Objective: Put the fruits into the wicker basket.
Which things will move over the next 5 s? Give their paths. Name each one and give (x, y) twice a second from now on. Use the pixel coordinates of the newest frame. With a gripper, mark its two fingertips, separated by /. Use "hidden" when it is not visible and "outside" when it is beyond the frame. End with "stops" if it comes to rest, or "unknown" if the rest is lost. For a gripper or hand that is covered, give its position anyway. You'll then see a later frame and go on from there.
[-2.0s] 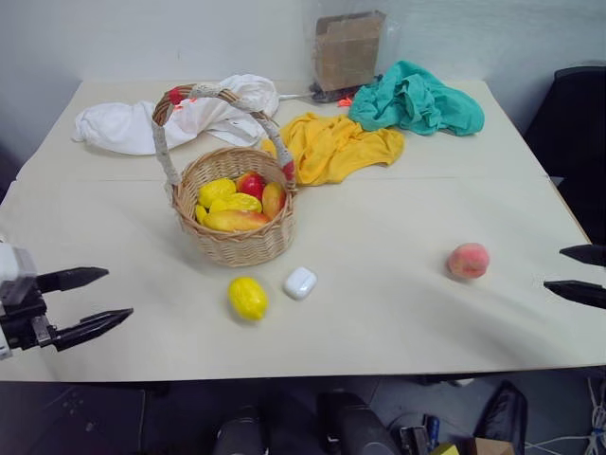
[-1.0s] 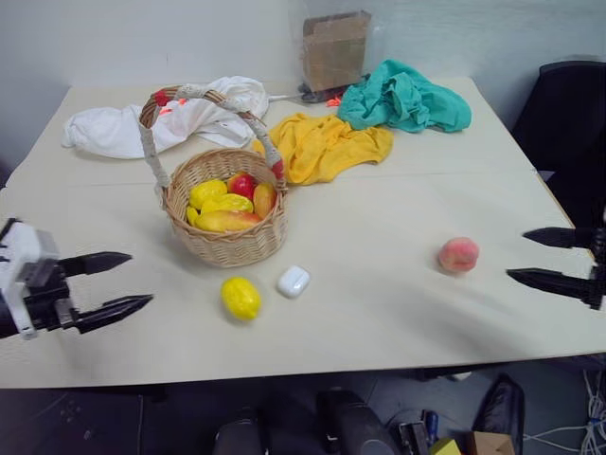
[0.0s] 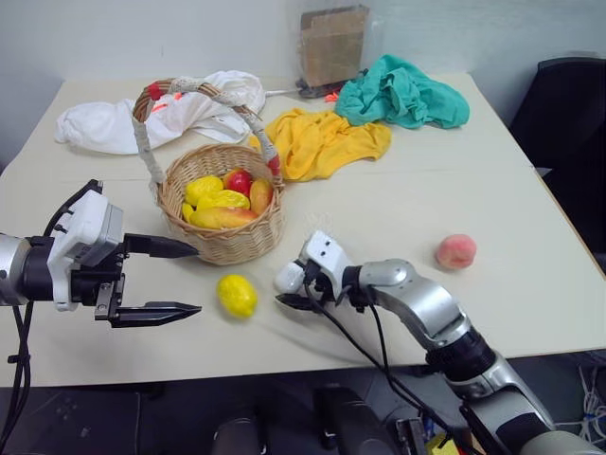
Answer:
white earbud case: (291, 279) (321, 253) (528, 237) (503, 271) (510, 276) (513, 280) (508, 276) (508, 276) hidden hidden hidden
yellow lemon: (237, 296) (240, 295) (239, 295) (239, 295) (244, 296) (255, 299) (270, 315) (269, 314) (262, 305) (256, 297) (237, 211)
wicker basket: (221, 191) (223, 191) (222, 191) (222, 191) (227, 189) (230, 189) (228, 189) (228, 189) (228, 189) (228, 189) (234, 188)
left gripper: (199, 252)/(202, 308) (216, 251)/(220, 306) (249, 256)/(255, 310) (241, 257)/(248, 310) (234, 270)/(233, 321) (251, 273)/(240, 320) (261, 297)/(254, 318) (258, 289)/(251, 316) (270, 292)/(260, 320) (283, 295)/(269, 324) (250, 201)/(262, 224)
right gripper: (292, 264)/(275, 298) (324, 240)/(304, 268) (523, 236)/(504, 241) (516, 255)/(498, 255) (430, 244)/(429, 278) (373, 251)/(381, 304) (375, 253)/(379, 307) (377, 246)/(380, 300) (376, 245)/(377, 297) (376, 244)/(375, 295) (366, 238)/(367, 290)

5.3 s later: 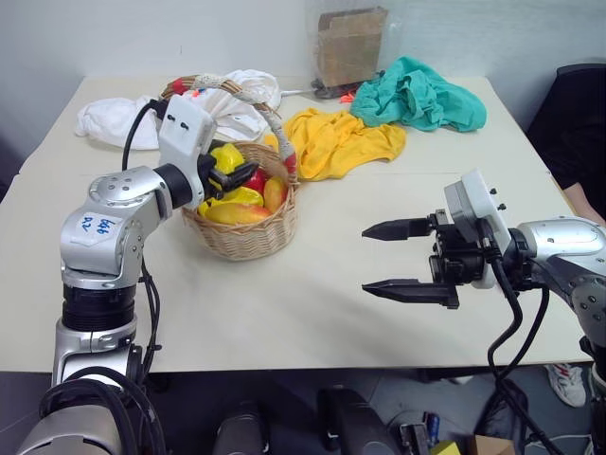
white earbud case: hidden (520, 282) (510, 277) hidden (501, 275) (498, 273) (491, 269) (489, 267) hidden hidden (511, 277)
yellow lemon: (226, 160) (244, 185) (239, 189) (229, 191) (226, 191) (232, 179) (226, 172) (220, 171) (290, 154) (390, 155) (479, 177)
pink peach: hidden (471, 260) (464, 254) (430, 234) (328, 199) (231, 197) (231, 200) (240, 194) (294, 186) (378, 189) (457, 203)
wicker basket: (237, 188) (240, 187) (231, 188) (220, 191) (218, 191) (217, 192) (208, 194) (202, 193) (271, 170) (370, 164) (458, 179)
left gripper: (230, 145)/(259, 164) (229, 158)/(248, 208) (266, 201)/(266, 267) (243, 195)/(249, 255) (176, 184)/(197, 233) (138, 181)/(168, 226) (149, 172)/(179, 218) (153, 166)/(183, 211) (180, 151)/(207, 199) (219, 147)/(238, 195) (250, 155)/(262, 200)
right gripper: (361, 234)/(362, 287) (414, 200)/(399, 244) (474, 225)/(441, 243) (441, 219)/(405, 235) (328, 191)/(292, 211) (229, 181)/(198, 209) (251, 166)/(220, 191) (259, 157)/(235, 166) (326, 145)/(311, 149) (444, 152)/(421, 161) (556, 178)/(517, 195)

